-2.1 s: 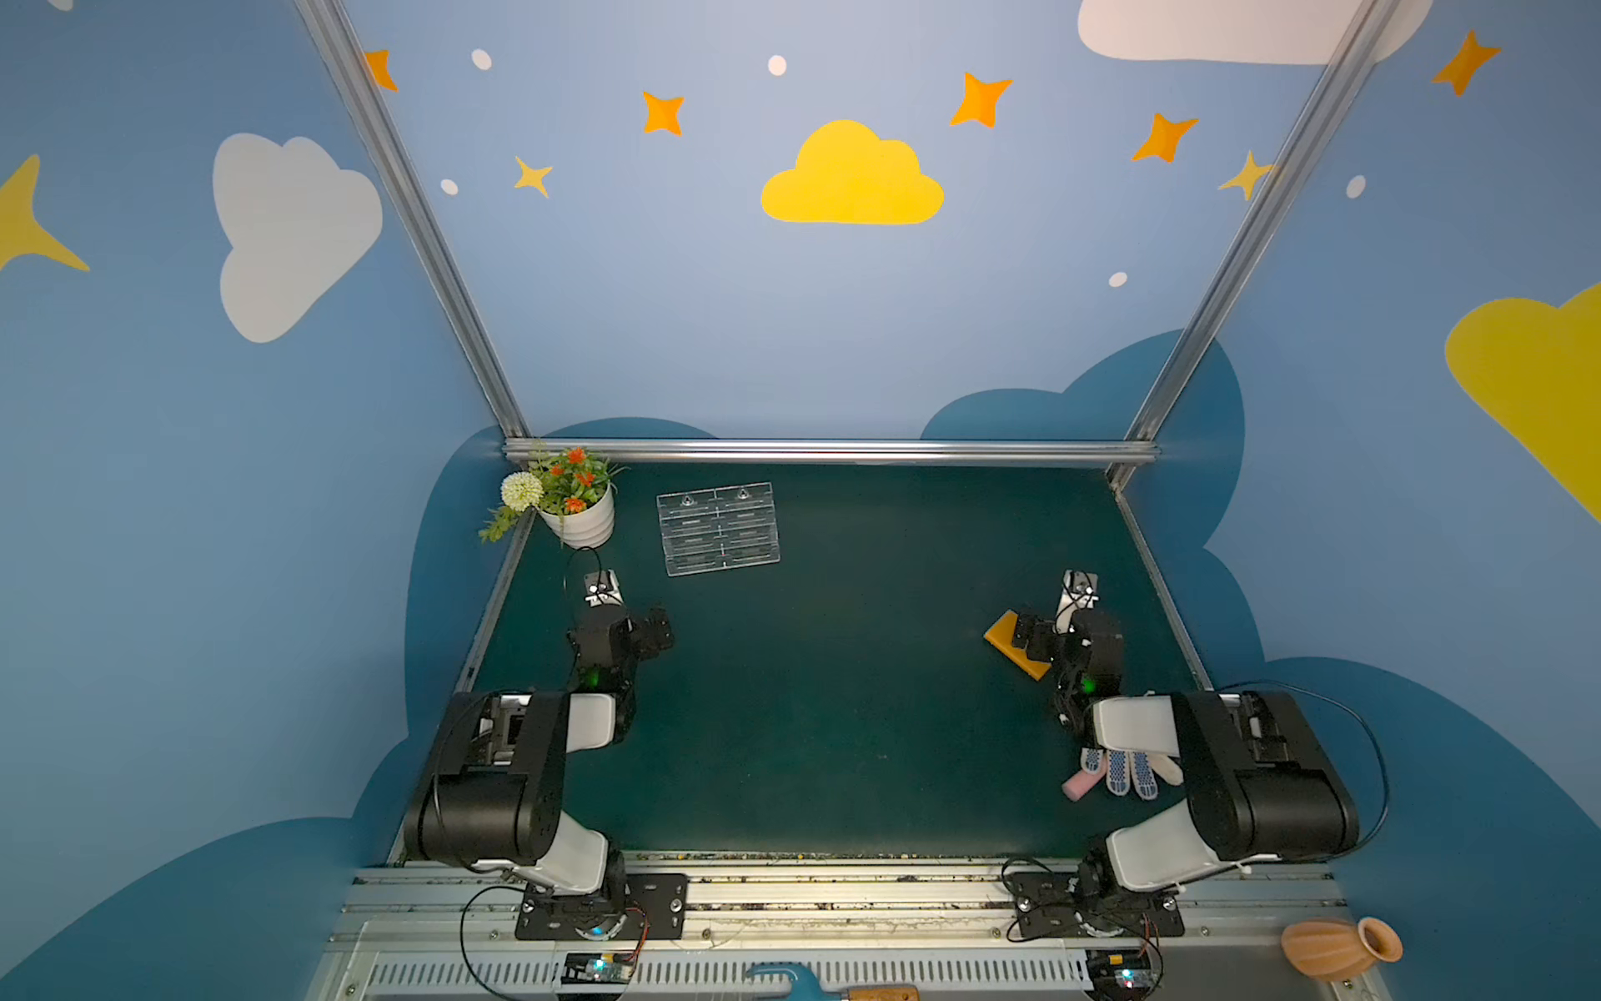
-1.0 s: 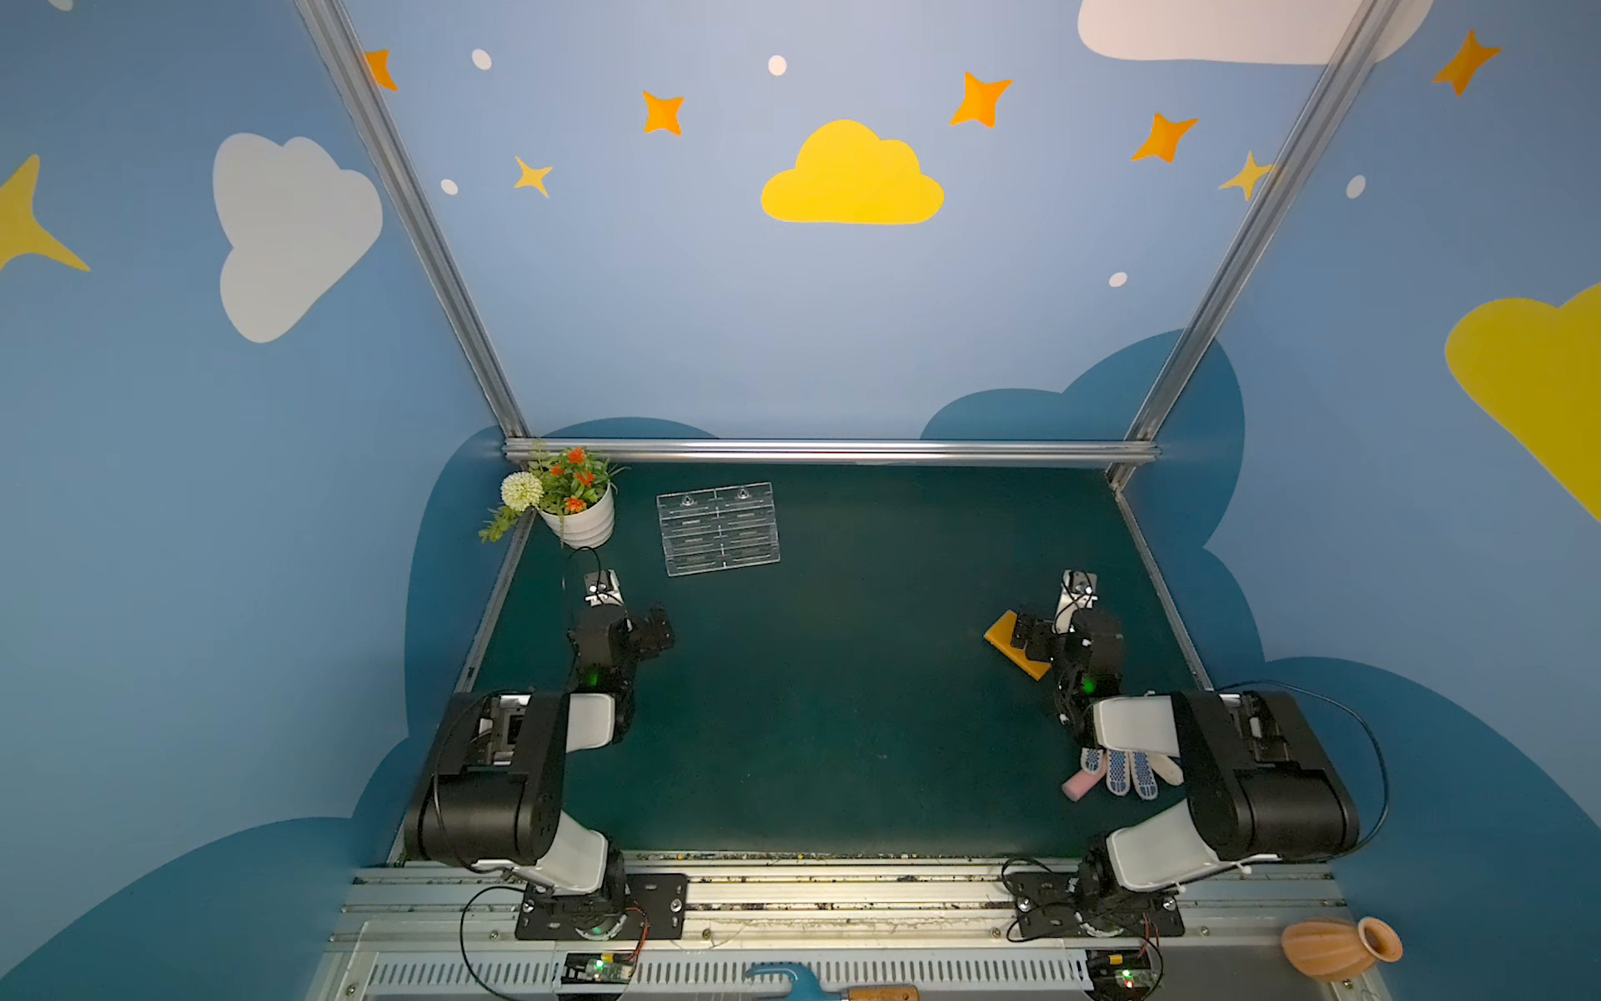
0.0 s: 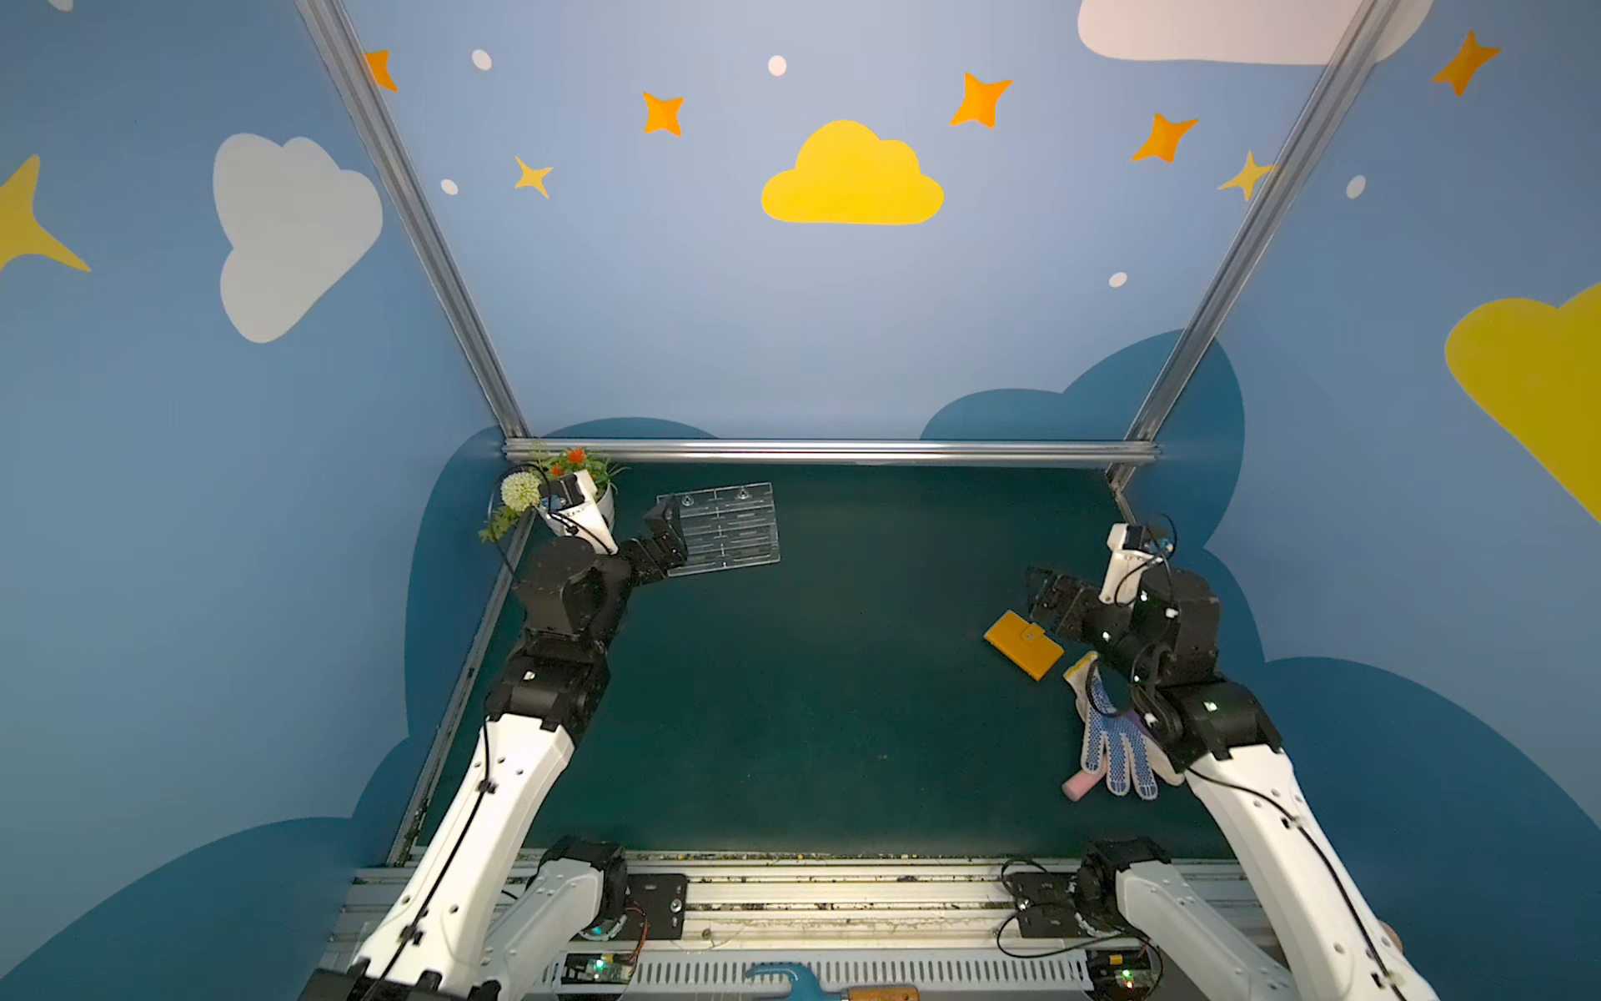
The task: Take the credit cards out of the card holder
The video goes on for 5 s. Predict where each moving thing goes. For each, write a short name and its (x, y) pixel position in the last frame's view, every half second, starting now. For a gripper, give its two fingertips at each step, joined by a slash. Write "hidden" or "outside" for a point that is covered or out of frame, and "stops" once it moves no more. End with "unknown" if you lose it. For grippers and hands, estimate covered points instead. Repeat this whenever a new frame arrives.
yellow card holder: (1023, 643) (1023, 643) (1023, 643) (1023, 643) (1022, 641) (1016, 632) (996, 635) (968, 646) (951, 649) (939, 653) (931, 654)
left gripper: (668, 508)/(685, 551) (689, 543)/(708, 580) (711, 570)/(731, 602) (746, 572)/(766, 598) (805, 588)/(825, 608) (827, 588)/(847, 606) (853, 593)/(872, 610) (883, 601)/(901, 618) (896, 625)/(910, 640) (906, 631)/(916, 645) (909, 636)/(913, 646)
right gripper: (1036, 571)/(1031, 611) (1030, 603)/(1018, 637) (1026, 628)/(1009, 658) (1030, 631)/(1013, 656) (1036, 640)/(1022, 654) (1037, 637)/(1030, 648) (1019, 643)/(1014, 653) (988, 656)/(983, 666) (959, 659)/(954, 669) (942, 663)/(937, 673) (936, 666)/(928, 678)

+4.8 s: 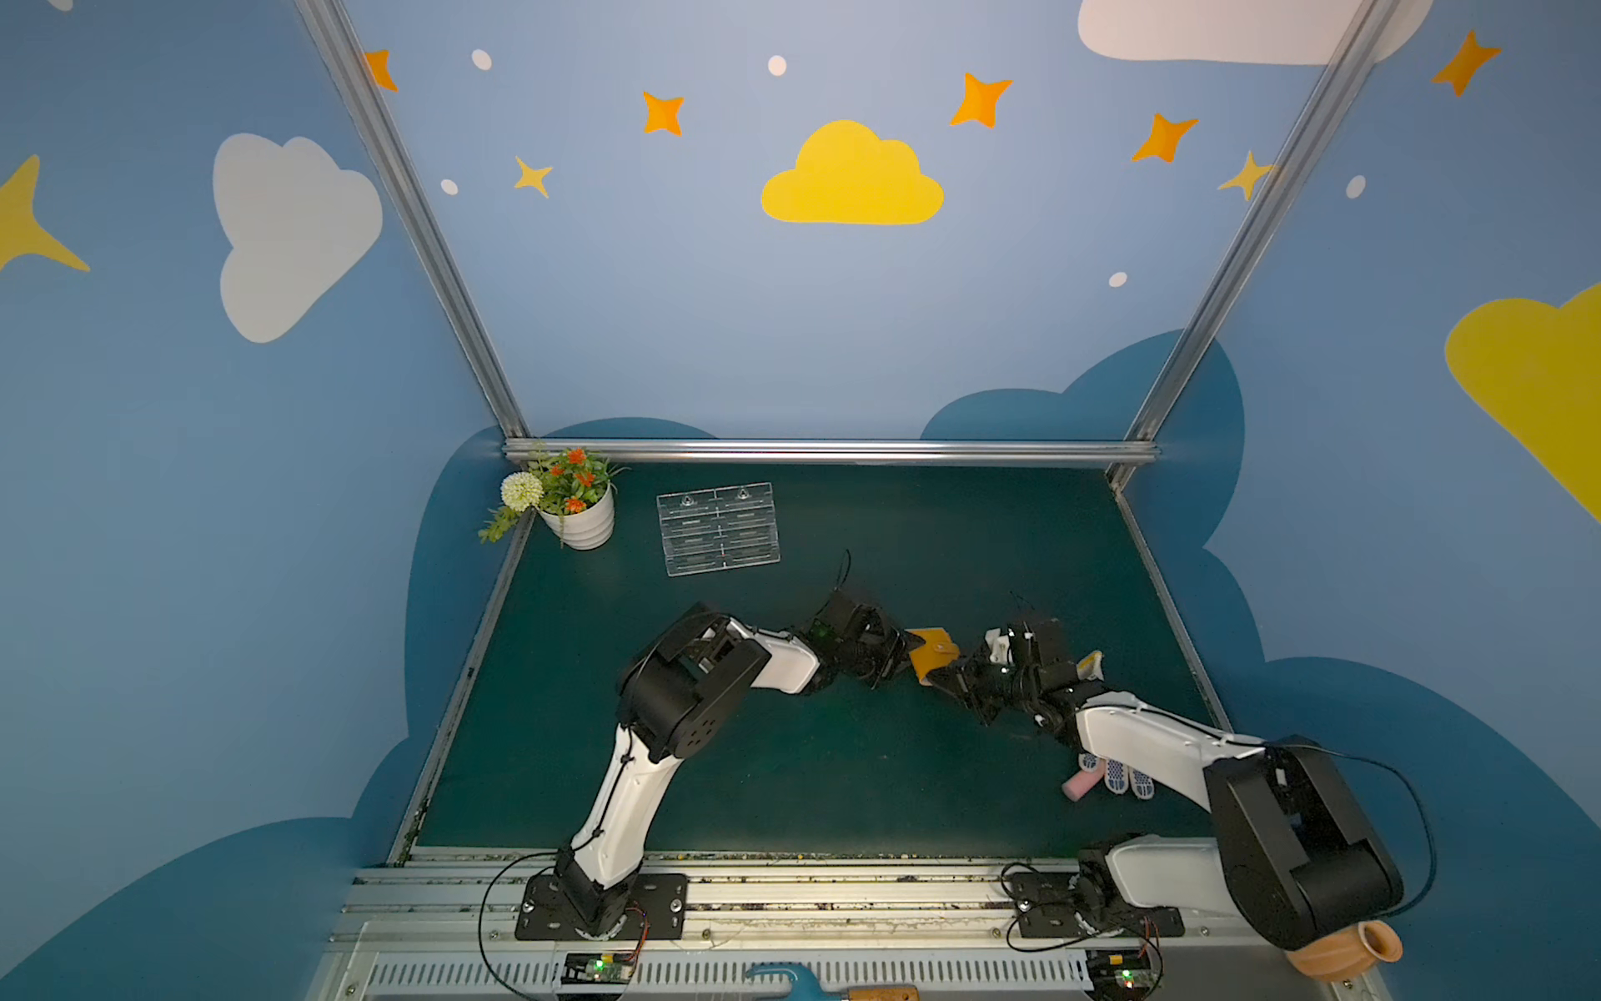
yellow card holder: (933, 656) (926, 651) (886, 623) (855, 649) (850, 658) (846, 662) (848, 662) (851, 659) (848, 649) (848, 637) (853, 636)
left gripper: (910, 636)/(916, 648) (906, 636)/(908, 643) (873, 603)/(873, 611) (853, 629)/(850, 639) (849, 636)/(845, 646) (846, 640)/(841, 650) (845, 641)/(841, 651) (845, 643)/(842, 653) (839, 634)/(837, 643) (834, 621)/(834, 628) (838, 618)/(838, 626)
right gripper: (936, 668)/(931, 678) (936, 661)/(923, 678) (951, 606)/(941, 623) (894, 609)/(882, 629) (871, 623)/(860, 645) (858, 640)/(851, 657) (866, 650)/(862, 664) (882, 657)/(879, 668) (907, 645)/(900, 658) (909, 621)/(898, 636) (878, 618)/(871, 631)

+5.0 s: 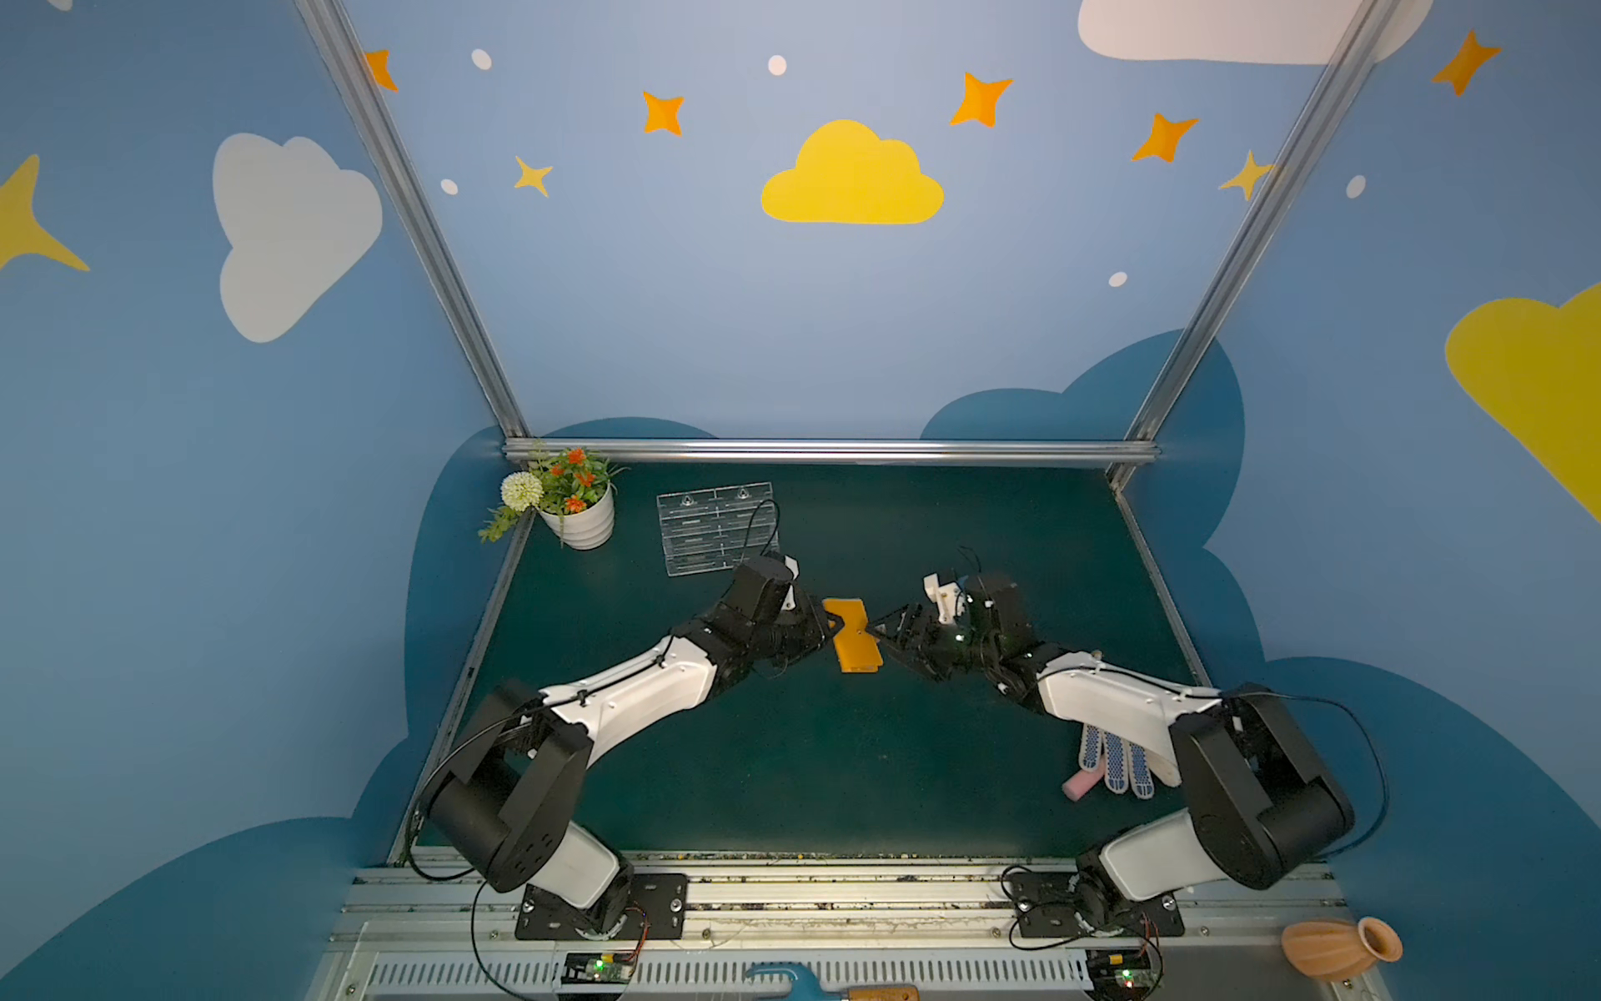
yellow card holder: (853, 636) (853, 636) (856, 636) (854, 636) (856, 649) (867, 662) (868, 673) (859, 683) (868, 682) stops
left gripper: (838, 618)/(838, 626) (838, 618)/(838, 626) (841, 618)/(841, 626) (839, 620)/(839, 627) (837, 619)/(844, 631) (837, 613)/(852, 628) (828, 603)/(846, 620) (816, 605)/(833, 624) (824, 628)/(838, 644) (832, 651)/(843, 665) (839, 667)/(844, 676)
right gripper: (878, 618)/(870, 631) (883, 621)/(878, 633) (888, 628)/(886, 641) (886, 633)/(886, 642) (890, 640)/(890, 648) (901, 648)/(901, 656) (895, 652)/(895, 660) (885, 655)/(885, 662) (907, 666)/(907, 673) (929, 676)/(929, 684) (938, 681)/(938, 688)

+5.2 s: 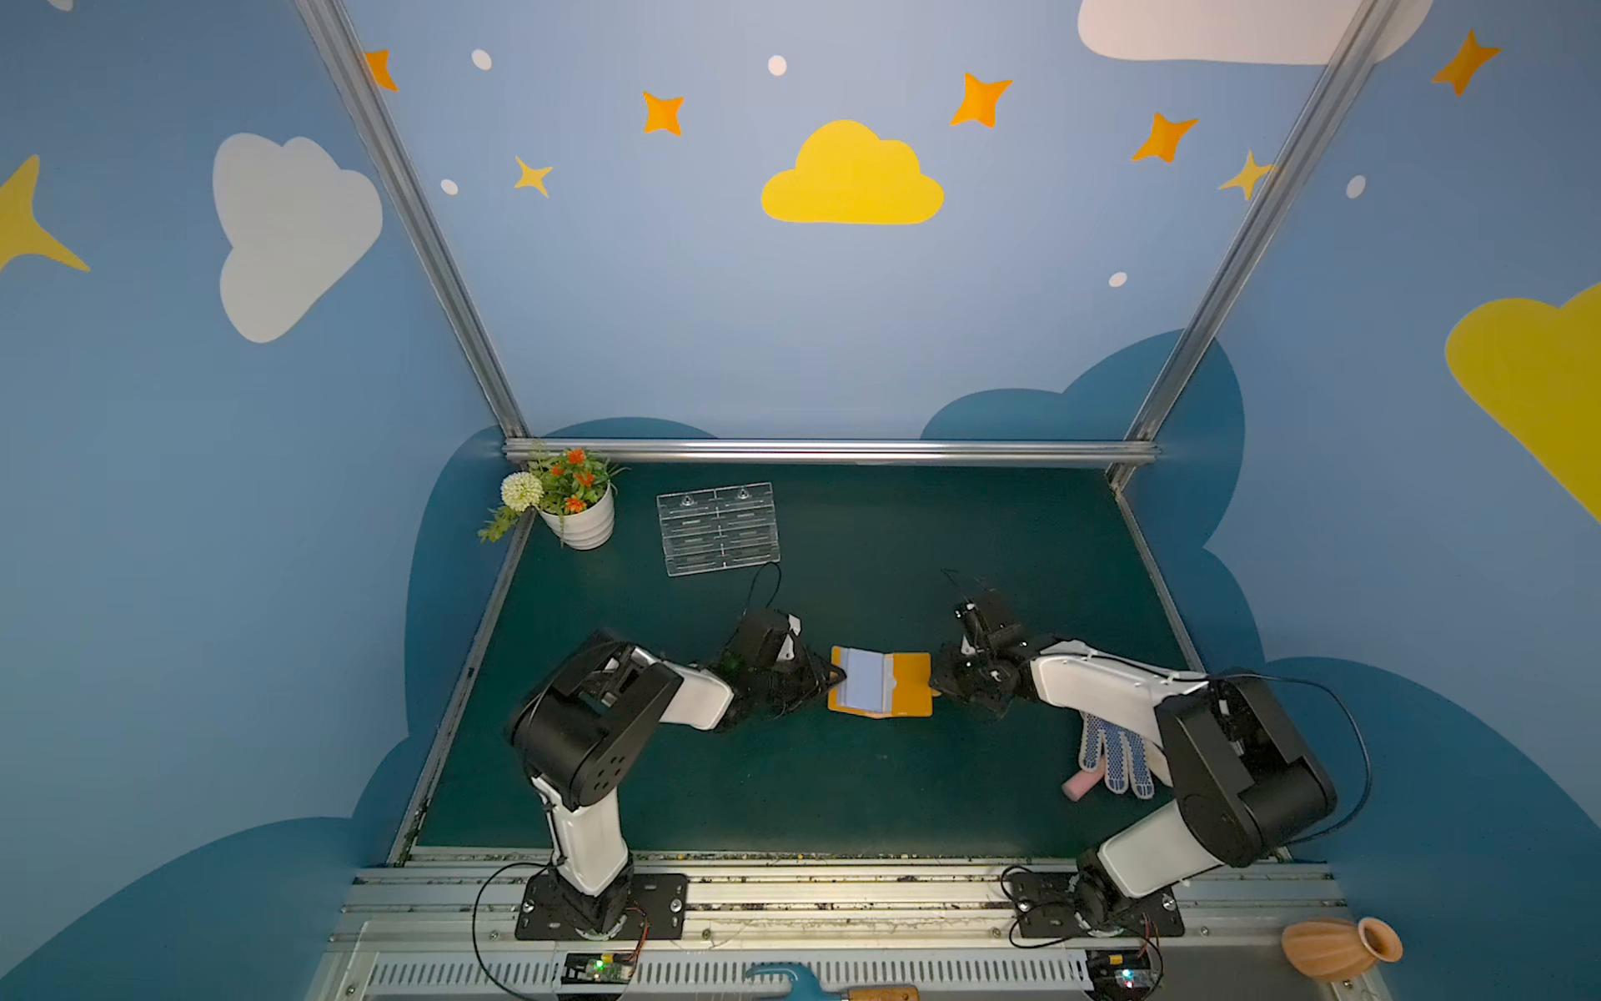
right gripper: (938, 681)/(938, 688) (946, 651)/(936, 671) (931, 624)/(921, 644) (867, 630)/(857, 655) (853, 647)/(847, 671) (853, 656)/(850, 677) (869, 662)/(870, 679) (888, 661)/(889, 679) (860, 641)/(856, 664) (850, 647)/(845, 668) (848, 653)/(845, 673)

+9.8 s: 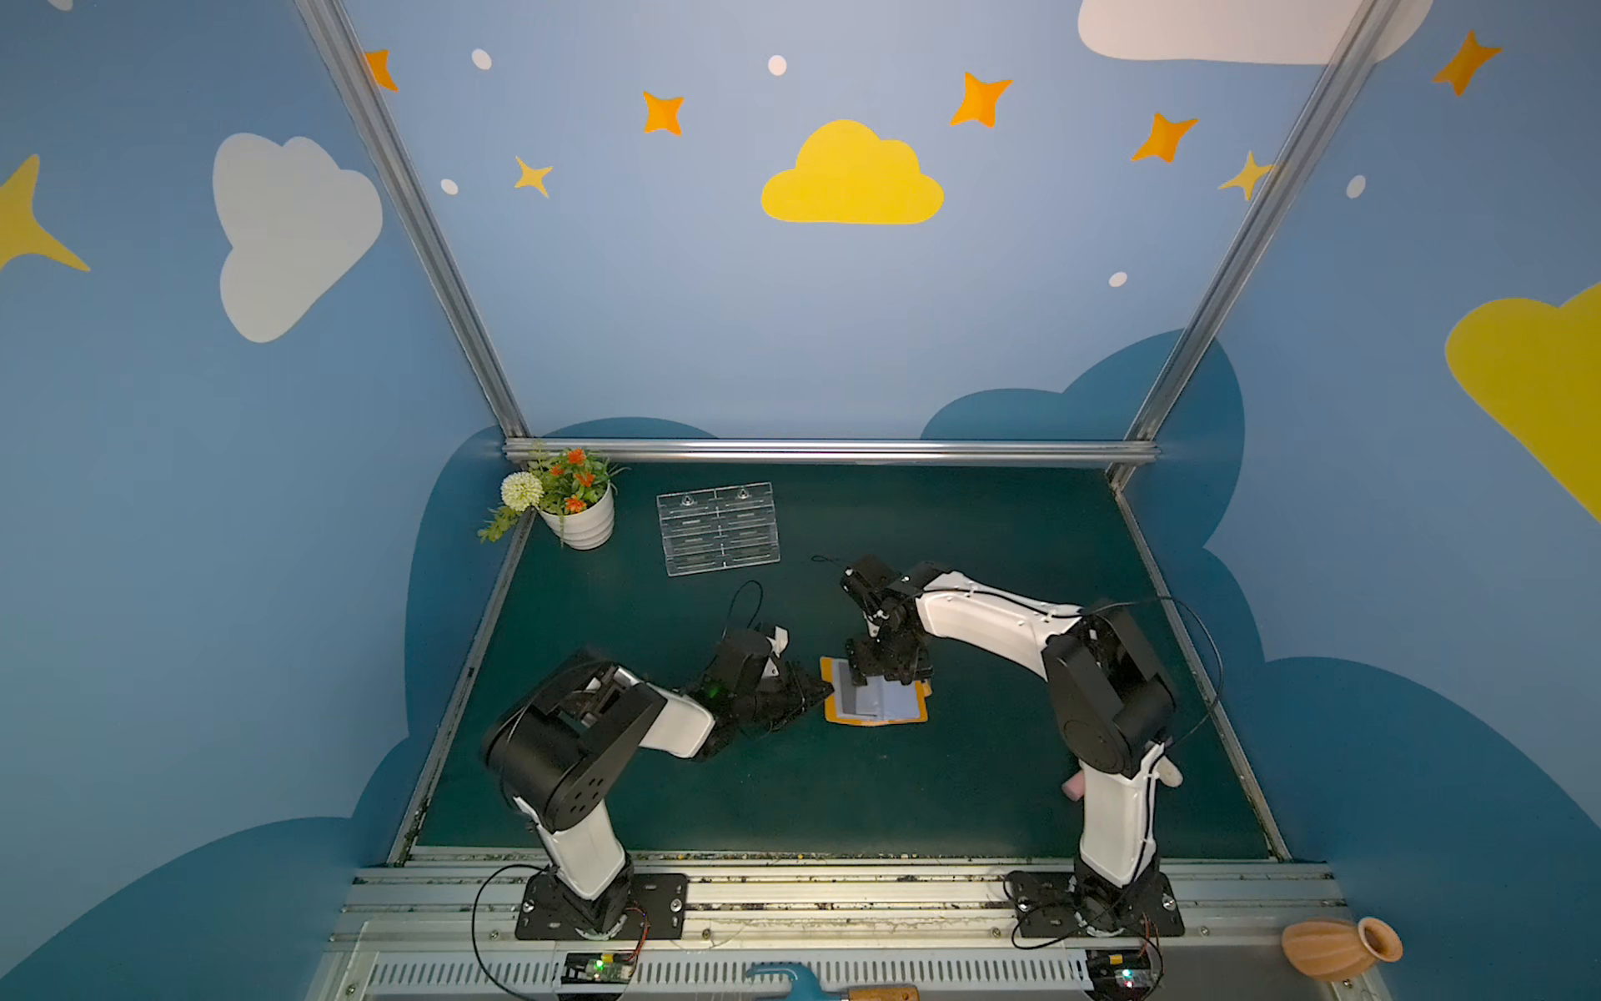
right gripper: (853, 666)/(861, 686) (889, 651)/(891, 675) (864, 656)/(867, 680) (836, 666)/(841, 688) (833, 668)/(838, 691) (838, 671)/(843, 691) (841, 672)/(845, 692) (843, 672)/(847, 692) (847, 673)/(849, 693) (862, 671)/(865, 689) (880, 671)/(882, 688)

